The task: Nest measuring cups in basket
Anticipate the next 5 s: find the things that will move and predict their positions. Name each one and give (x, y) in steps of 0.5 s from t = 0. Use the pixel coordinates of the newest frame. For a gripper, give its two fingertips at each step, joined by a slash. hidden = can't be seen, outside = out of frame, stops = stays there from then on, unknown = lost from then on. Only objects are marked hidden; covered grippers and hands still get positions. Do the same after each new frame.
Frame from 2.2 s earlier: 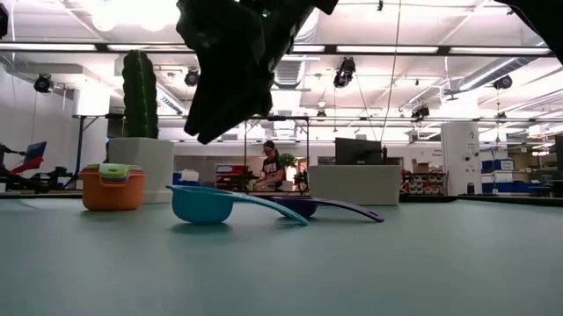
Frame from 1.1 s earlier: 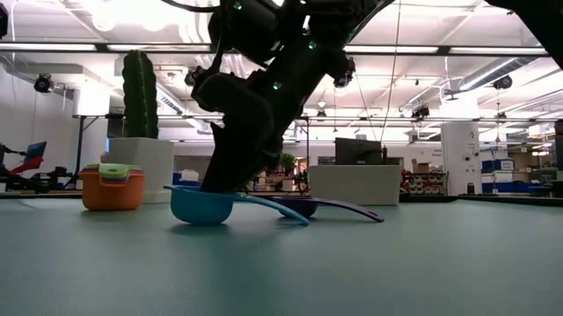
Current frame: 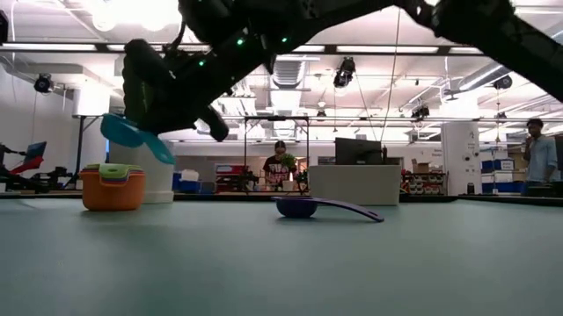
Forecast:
blue measuring cup: (132, 136) (133, 146) (132, 151) (127, 151) (124, 160) (123, 173) stops
robot's left gripper: outside outside outside outside outside outside (119, 4)/(119, 4) (69, 141)/(69, 141) (70, 162)/(70, 162) (69, 184)/(69, 184) (82, 188)/(82, 188)
robot's right gripper: (142, 131)/(142, 131) (148, 142)/(148, 142) (144, 146)/(144, 146) (136, 141)/(138, 142) (132, 138)/(139, 142) (135, 120)/(146, 127) (189, 110)/(189, 111) (184, 134)/(184, 134) (181, 141)/(181, 141) (185, 147)/(185, 147) (176, 173)/(176, 173)

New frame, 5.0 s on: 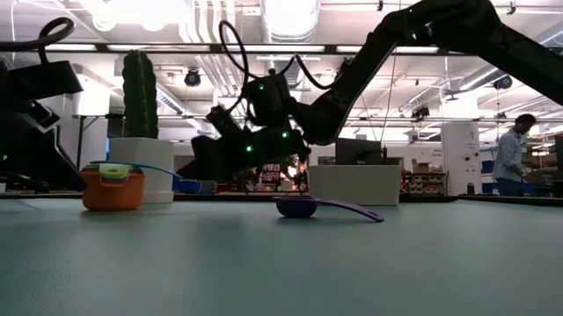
robot's left gripper: (82, 188)/(82, 188) (84, 187)/(84, 187) (89, 183)/(89, 183) (96, 176)/(96, 176) (96, 176)/(96, 176) (100, 173)/(100, 173) (97, 176)/(97, 176) (94, 179)/(94, 179) (98, 175)/(98, 175) (98, 175)/(98, 175) (99, 167)/(99, 167)
robot's right gripper: (176, 173)/(176, 173) (159, 175)/(159, 175) (142, 170)/(142, 170) (138, 167)/(138, 167) (136, 166)/(136, 166) (133, 164)/(133, 164) (134, 160)/(134, 160) (141, 166)/(141, 166) (138, 174)/(138, 174) (135, 172)/(135, 172) (139, 164)/(139, 164)

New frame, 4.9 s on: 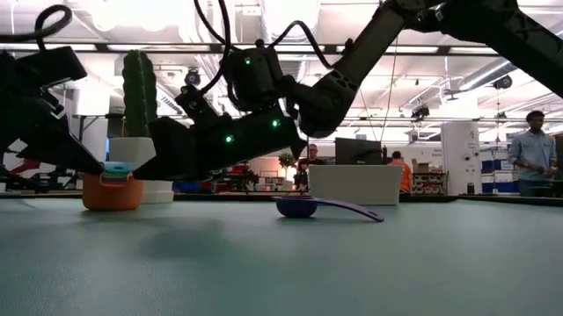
purple measuring cup: (315, 207) (315, 207) (315, 207) (315, 207) (302, 200) (289, 193) (253, 176) (184, 144) (136, 133) (131, 148) (127, 155)
robot's left gripper: (99, 172)/(99, 172) (103, 104)/(103, 104) (104, 24)/(104, 24) (115, 1)/(115, 1) (114, 3)/(114, 3) (114, 3)/(114, 3) outside outside stops
robot's right gripper: (135, 171)/(135, 171) (193, 117)/(193, 117) (307, 134)/(307, 135) (348, 175)/(343, 174) (336, 216)/(337, 209) (327, 217)/(330, 214) (276, 172)/(283, 174) (188, 137)/(201, 144) (141, 138)/(156, 145) (138, 152)/(153, 158) (131, 165)/(147, 170)

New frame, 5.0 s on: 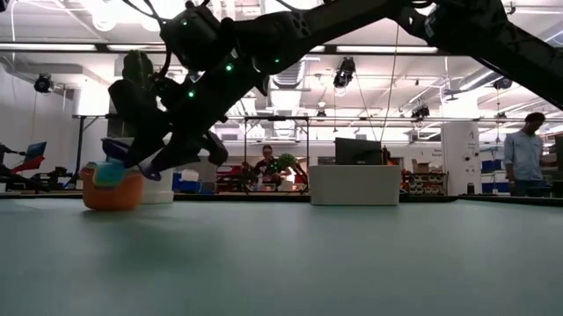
purple measuring cup: (127, 155) (121, 164) (122, 168) (122, 168) (122, 168) (123, 168) (119, 167) (115, 167) (111, 167) stops
robot's left gripper: outside outside outside (28, 138)/(28, 138) (62, 165)/(62, 165) (70, 172)/(70, 172) (76, 167)/(76, 167) (82, 163)/(82, 163) (81, 165)/(81, 165) (79, 179)/(79, 179) (83, 176)/(83, 176)
robot's right gripper: (131, 165)/(147, 170) (127, 161)/(148, 169) (150, 144)/(170, 150) (195, 117)/(201, 119) (188, 145)/(188, 145) (170, 174)/(170, 174) (146, 167)/(146, 167) (145, 174)/(145, 174) (132, 182)/(132, 182) (121, 174)/(121, 174) (139, 183)/(139, 183)

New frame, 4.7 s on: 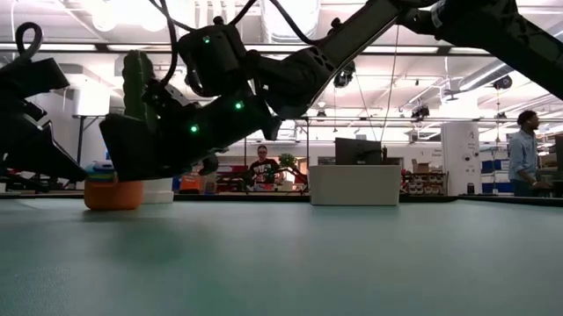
robot's left gripper: (82, 178)/(82, 178) (83, 176)/(83, 176) (82, 177)/(82, 177) (78, 132)/(78, 132) (110, 98)/(110, 98) (130, 135)/(130, 135) (125, 138)/(143, 137) (130, 149)/(152, 155) (128, 166)/(145, 181) (127, 177)/(137, 189) (132, 179)/(136, 185)
robot's right gripper: (122, 175)/(122, 175) (132, 171)/(132, 171) (130, 171)/(130, 171) (188, 159)/(188, 159) (250, 137)/(250, 137) (302, 77)/(302, 77) (339, 47)/(339, 47) stops

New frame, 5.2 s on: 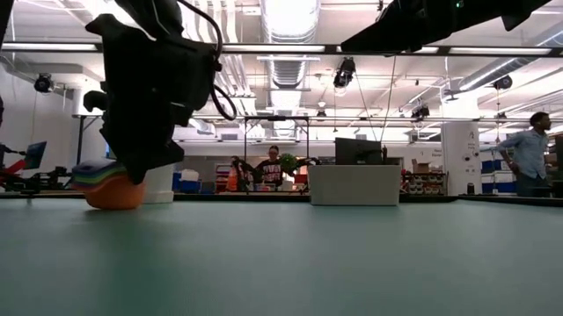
blue measuring cup: (104, 173) (159, 145) (213, 117) (268, 89) (323, 100) (345, 133) (349, 148) (350, 159) hidden hidden hidden
purple measuring cup: (100, 168) (155, 140) (210, 112) (265, 84) (320, 96) (342, 129) (347, 145) (348, 156) hidden hidden hidden
nested orange, pink and green measuring cups: (111, 187) (165, 158) (219, 128) (273, 99) (328, 108) (349, 139) (353, 154) (354, 165) (355, 176) hidden hidden
robot's left gripper: (131, 176)/(136, 182) (130, 165)/(134, 170) (215, 109)/(216, 113) (274, 85)/(274, 87) (326, 91)/(327, 93) (351, 126)/(351, 129) (355, 144)/(355, 147) (357, 157)/(357, 159) (357, 167)/(357, 169) stops
robot's right gripper: (338, 49)/(338, 49) (338, 49)/(338, 49) (344, 50)/(344, 50) (382, 14)/(382, 14) outside outside stops

